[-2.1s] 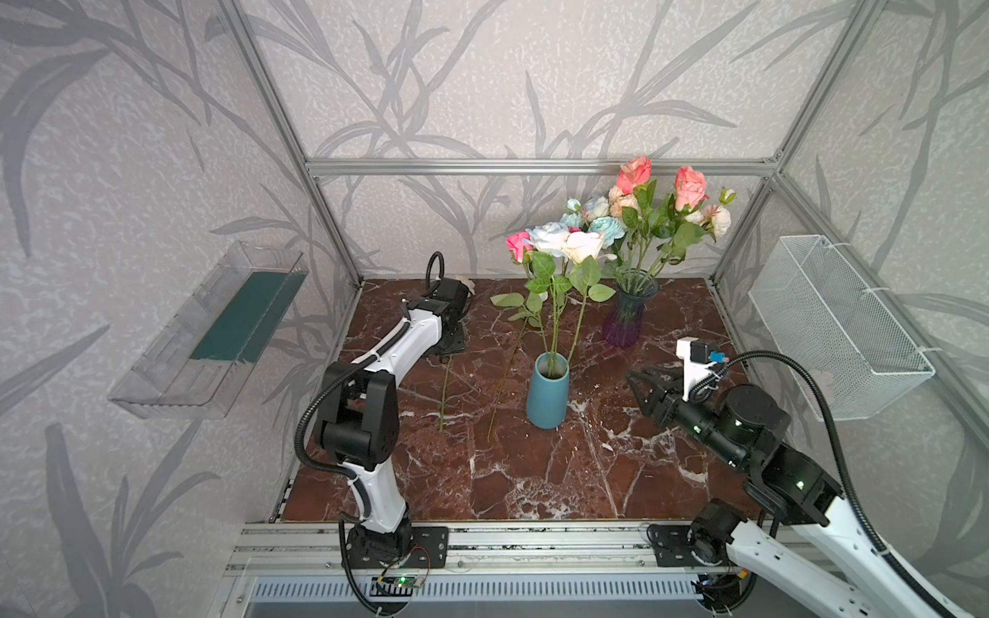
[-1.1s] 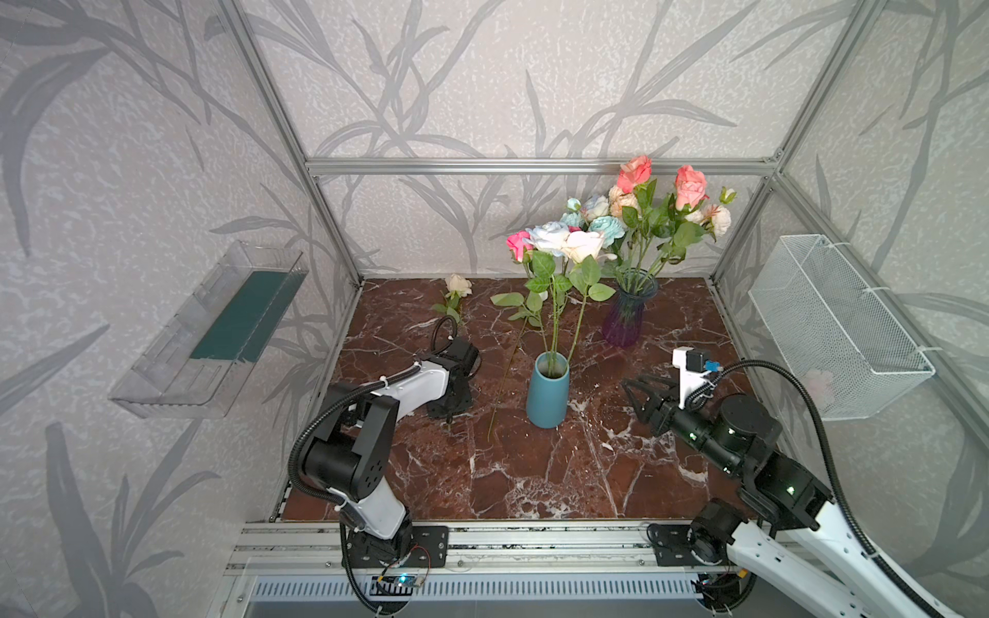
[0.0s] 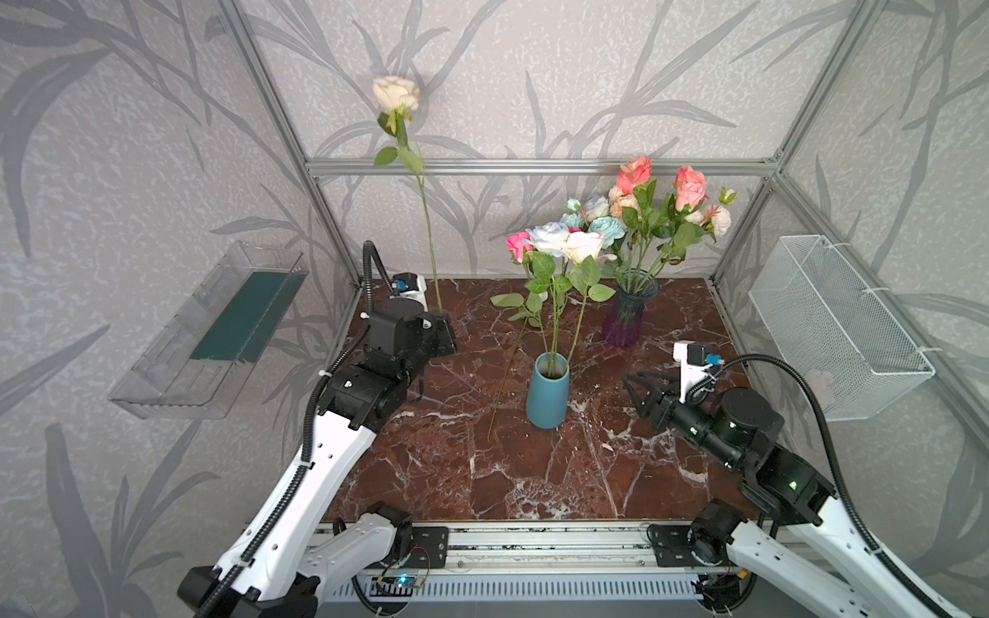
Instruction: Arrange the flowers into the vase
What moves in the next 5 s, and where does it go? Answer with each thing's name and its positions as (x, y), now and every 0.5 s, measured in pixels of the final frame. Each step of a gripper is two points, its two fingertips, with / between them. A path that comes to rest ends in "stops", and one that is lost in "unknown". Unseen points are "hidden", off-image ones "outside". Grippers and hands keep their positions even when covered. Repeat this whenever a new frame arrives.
cream-pink rose: (417, 199) (504, 190) (516, 185) (522, 185) (524, 188) (536, 216) (593, 229) (564, 245) (538, 282) (524, 323) (522, 322)
robot's left gripper: (446, 318)/(446, 318) (483, 330)/(483, 330) (502, 338)/(502, 338) (505, 341)/(506, 341) (506, 342)/(507, 342) (485, 328)/(512, 347) (442, 320)/(478, 328) stops
robot's right gripper: (621, 372)/(634, 368) (608, 339)/(621, 333) (572, 286)/(584, 277) (515, 261)/(527, 253) (514, 238)/(514, 238) (528, 255)/(528, 255) (577, 280)/(578, 279) (553, 283)/(554, 283) (545, 300)/(546, 299) (546, 321)/(552, 317) (556, 330)/(565, 323)

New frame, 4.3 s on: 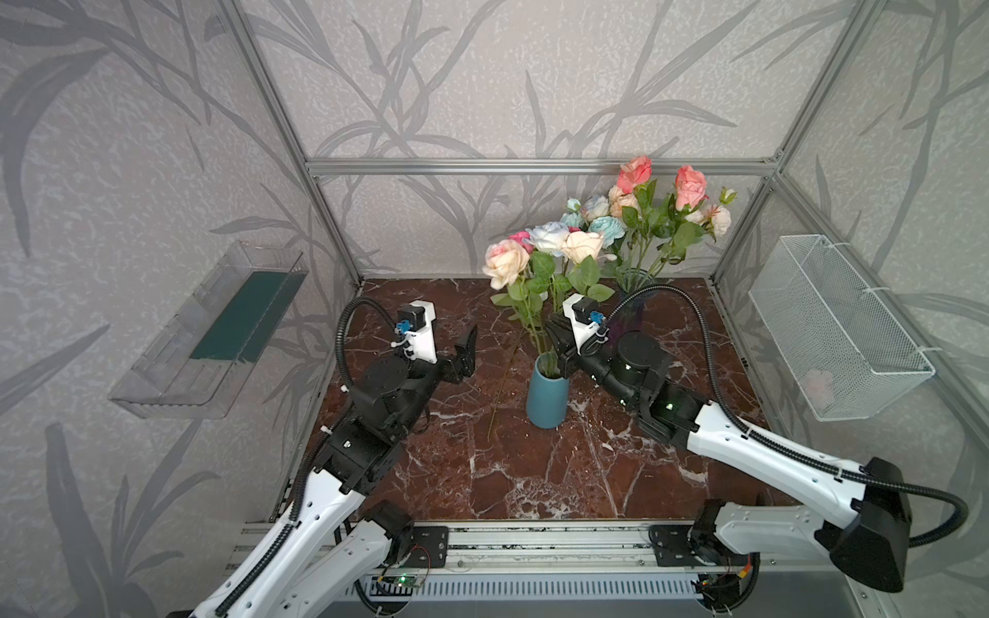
white rosebud with dark leaves: (510, 366) (510, 366) (510, 366) (510, 366) (510, 366) (509, 366) (508, 366) (499, 368) (468, 374) stops
robot's left gripper: (440, 319)/(476, 326) (443, 319)/(478, 326) (451, 331)/(485, 332) (454, 373)/(481, 368) (477, 403)/(498, 401) (481, 400)/(500, 398) (488, 406)/(502, 406) (486, 411)/(486, 411) (466, 429)/(478, 427) (449, 379)/(464, 374) (456, 361)/(467, 359)
robot's right gripper: (542, 318)/(548, 313) (552, 322)/(559, 317) (611, 351)/(620, 342) (637, 385)/(649, 377) (643, 392)/(656, 385) (640, 393)/(653, 385) stops

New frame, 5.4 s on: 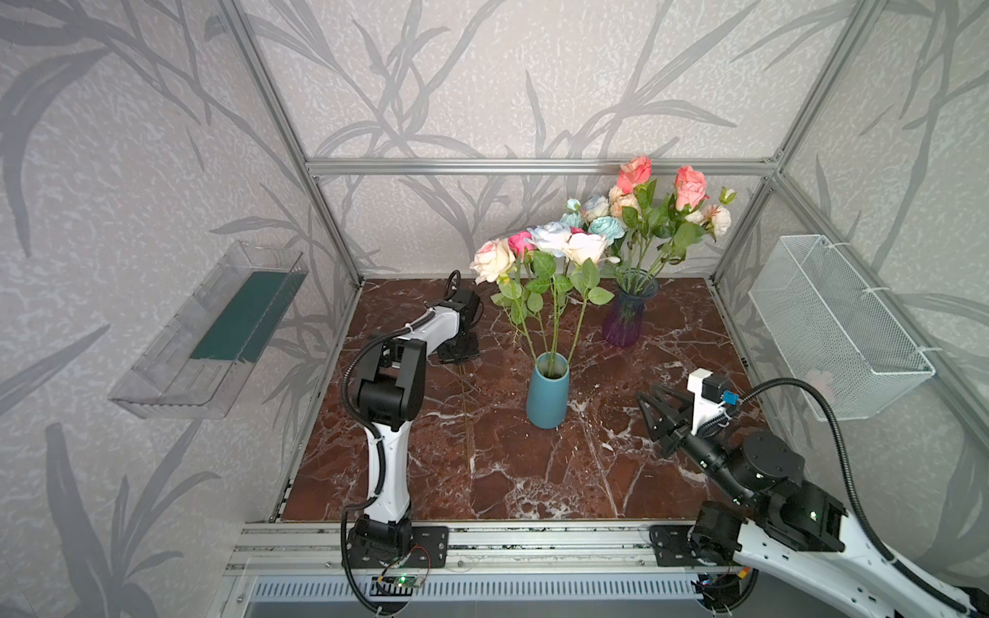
white rosebud with dark leaves: (460, 372) (453, 351) (422, 309) (435, 308) (449, 308) (462, 307) (485, 282) (529, 244) (556, 243) (546, 287) (544, 313)
robot's left gripper: (460, 360)/(460, 360) (453, 333)/(453, 333) (430, 307)/(430, 307) (462, 314)/(462, 314) (472, 316)/(472, 316) (472, 315)/(472, 315) (448, 308)/(472, 324) (393, 312)/(425, 312) stops
robot's right gripper: (635, 391)/(648, 384) (627, 391)/(639, 384) (606, 377)/(618, 367) (527, 365)/(539, 350) (466, 349)/(480, 334) (469, 340)/(470, 339) (476, 331)/(476, 330) (531, 285)/(531, 284) (556, 274)/(556, 273) (549, 315)/(550, 314) (552, 326)/(563, 320)

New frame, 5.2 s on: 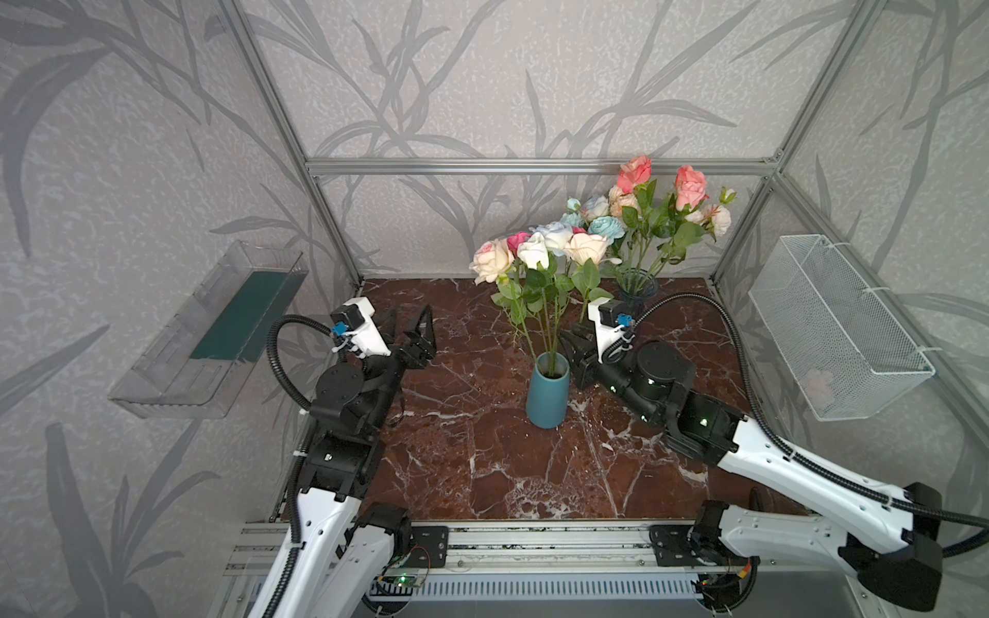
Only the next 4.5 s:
robot's left gripper: (396, 309)/(427, 306) (397, 309)/(427, 305) (394, 310)/(424, 303) (379, 328)/(418, 307) (359, 391)/(397, 366) (367, 388)/(408, 372) (390, 374)/(428, 368) (387, 359)/(425, 353) stops
robot's right gripper: (557, 328)/(568, 322) (599, 366)/(610, 360) (582, 428)/(594, 422) (593, 410)/(618, 402) (638, 379)/(684, 375) (661, 364)/(706, 366) (638, 369)/(677, 364) (634, 365)/(671, 362) (638, 354)/(675, 352) (638, 354)/(675, 352)

